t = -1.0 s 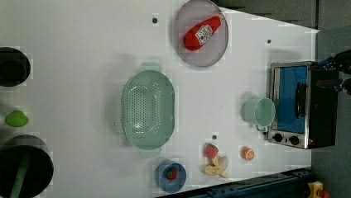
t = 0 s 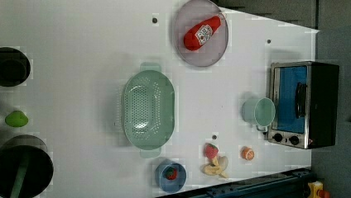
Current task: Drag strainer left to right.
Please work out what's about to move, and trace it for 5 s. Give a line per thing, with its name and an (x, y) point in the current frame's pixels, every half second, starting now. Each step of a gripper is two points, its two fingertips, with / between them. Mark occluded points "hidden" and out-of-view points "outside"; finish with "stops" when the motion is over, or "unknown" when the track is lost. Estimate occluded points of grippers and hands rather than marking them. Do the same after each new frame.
green oval strainer: (149, 110) (149, 110) (149, 110) (149, 110) (150, 109) (158, 109) (177, 109) (196, 109) (214, 105) (229, 108) (235, 109)
black robot gripper: outside outside (163, 102)/(179, 128) (149, 101)/(158, 127) (150, 99)/(155, 125) (163, 95)/(167, 120) (181, 97)/(184, 121) (199, 98)/(202, 121) (216, 94)/(217, 117) (228, 98)/(230, 120) (237, 98)/(240, 120)

